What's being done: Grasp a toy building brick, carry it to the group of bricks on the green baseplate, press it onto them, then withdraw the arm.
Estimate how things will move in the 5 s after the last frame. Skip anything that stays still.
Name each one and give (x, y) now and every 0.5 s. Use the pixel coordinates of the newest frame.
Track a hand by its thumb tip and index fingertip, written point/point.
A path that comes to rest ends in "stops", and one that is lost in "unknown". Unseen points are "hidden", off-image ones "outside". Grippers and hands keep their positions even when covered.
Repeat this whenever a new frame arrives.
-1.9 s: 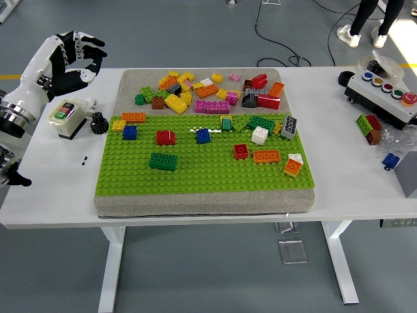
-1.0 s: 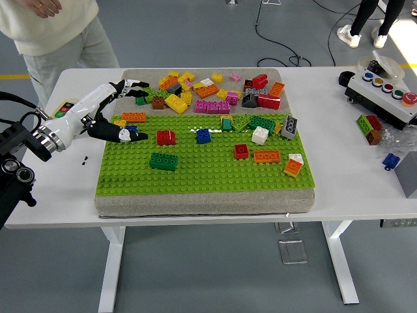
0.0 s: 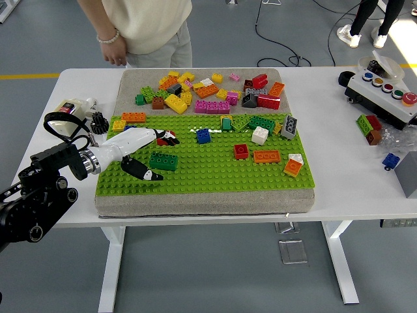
dark green 2x4 brick: (163, 162) (163, 162) (163, 162) (163, 163) (165, 158) (170, 158) (176, 163) (177, 166) (175, 169) (173, 170) (173, 173)
white and black robot hand: (164, 178)/(180, 142) (164, 175)/(177, 150) (161, 170)/(172, 156) (161, 170)/(171, 158) (164, 164)/(172, 153) (169, 164)/(175, 152) (175, 169)/(180, 158) (176, 172)/(181, 161) (174, 174)/(179, 164) (173, 176)/(178, 165) (172, 179)/(177, 168)
human hand with bracelet on the left: (126, 59)/(124, 65) (194, 57)/(188, 63) (214, 48)/(210, 55) (205, 54)/(201, 61) (201, 52)/(198, 58) (179, 48)/(176, 56) (144, 53)/(141, 62) (125, 64)/(112, 70) (107, 66)/(97, 73) (98, 66)/(94, 73) (98, 66)/(94, 74)
human hand with watch on the right: outside outside outside outside outside outside outside (259, 31)/(265, 37) (282, 50)/(289, 58) (297, 63)/(306, 71) (297, 63)/(306, 71)

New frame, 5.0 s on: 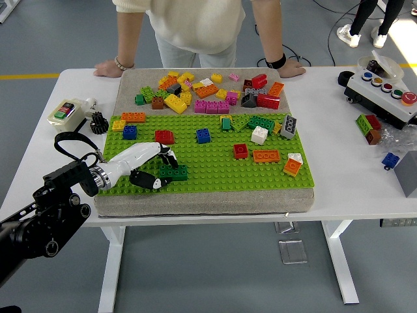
white and black robot hand: (172, 179)/(177, 168) (169, 182)/(177, 162) (174, 179)/(184, 156) (184, 185)/(181, 163) (180, 187)/(175, 168) (182, 187)/(177, 170) (182, 188)/(177, 171) (182, 180)/(178, 163) (182, 170)/(178, 151) (177, 158)/(176, 129) (169, 152)/(174, 110)

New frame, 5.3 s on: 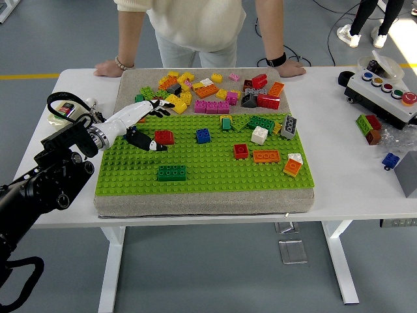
red curved brick: (165, 137) (165, 137) (165, 142) (165, 148) stops
white and black robot hand: (167, 149)/(175, 106) (167, 149)/(174, 107) (166, 152)/(173, 110) (164, 156)/(172, 115) (163, 158)/(171, 120) (163, 162)/(169, 127) (163, 162)/(167, 135) (163, 158)/(165, 140) (163, 156)/(164, 140) (163, 156)/(164, 139) (170, 158)/(169, 133)
human hand with bracelet on the left: (98, 66)/(94, 74) (98, 66)/(94, 74) (98, 66)/(94, 74) (98, 66)/(94, 74) (115, 62)/(112, 68) (60, 37)/(54, 39) outside outside outside outside (6, 8)/(3, 15)
human hand with watch on the right: (297, 63)/(306, 71) (223, 90)/(230, 103) (166, 133)/(168, 150) (166, 137)/(172, 153) (186, 76)/(193, 79) (137, 57)/(144, 58) outside outside outside outside outside

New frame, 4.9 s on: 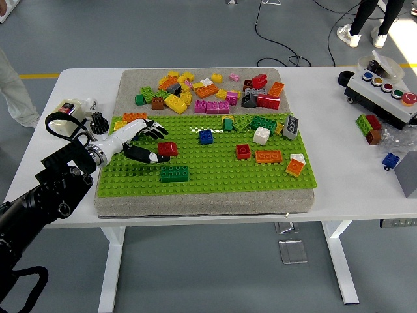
smartphone: hidden hidden hidden hidden hidden hidden (109, 76) (110, 85) stops
white and black robot hand: (170, 158)/(168, 134) (172, 159)/(171, 131) (172, 162)/(172, 135) (169, 160)/(171, 136) (167, 157)/(171, 138) (167, 154)/(171, 139) (166, 152)/(170, 137) (164, 147)/(167, 133) (165, 144)/(168, 129) (166, 145)/(169, 130) (167, 155)/(172, 138)
human hand with bracelet on the left: (6, 8)/(3, 15) outside outside outside outside outside (125, 68)/(96, 79) (124, 72)/(98, 86) (115, 71)/(96, 82) (118, 68)/(108, 77) (158, 56)/(157, 65)
human hand with watch on the right: outside outside outside outside outside outside (221, 33)/(228, 39) (245, 66)/(258, 67) (251, 63)/(264, 66) stops

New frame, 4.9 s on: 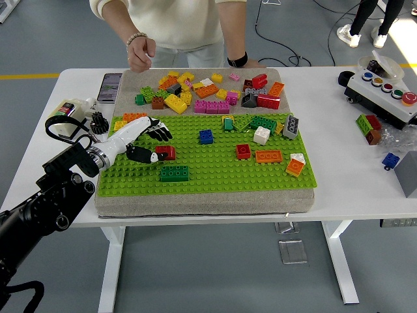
white and black robot hand: (167, 155)/(172, 138) (167, 159)/(171, 142) (166, 159)/(171, 140) (166, 161)/(170, 141) (165, 161)/(171, 140) (165, 162)/(170, 142) (165, 161)/(169, 142) (166, 158)/(170, 141) (166, 155)/(169, 140) (164, 153)/(167, 137) (168, 150)/(170, 126)
human hand with bracelet on the left: (152, 55)/(149, 64) (185, 60)/(186, 68) (109, 65)/(99, 74) (126, 68)/(110, 76) (129, 68)/(114, 77) (132, 68)/(118, 76) (130, 68)/(116, 77) (124, 68)/(110, 76) (124, 68)/(109, 77) (131, 68)/(117, 78) (125, 68)/(111, 76)

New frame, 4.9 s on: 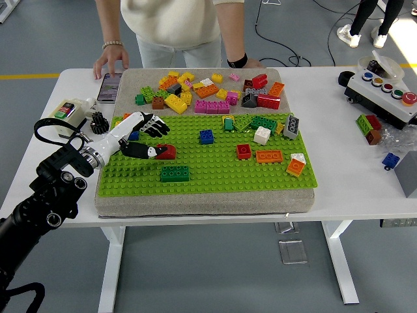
white and black robot hand: (167, 148)/(169, 130) (173, 156)/(174, 110) (171, 142)/(170, 106) (168, 132)/(165, 108) (168, 134)/(166, 110) (171, 143)/(170, 105) (175, 137)/(169, 98) (170, 132)/(167, 104) (170, 130)/(168, 101) (174, 136)/(173, 93) (175, 134)/(169, 84)
human hand with bracelet on the left: (126, 68)/(112, 76) (124, 68)/(109, 77) (121, 68)/(106, 77) (120, 68)/(104, 77) (124, 68)/(109, 77) (123, 68)/(109, 77) (123, 68)/(109, 79) (130, 68)/(116, 77) (119, 65)/(105, 74) (118, 67)/(102, 75) (121, 72)/(102, 79)

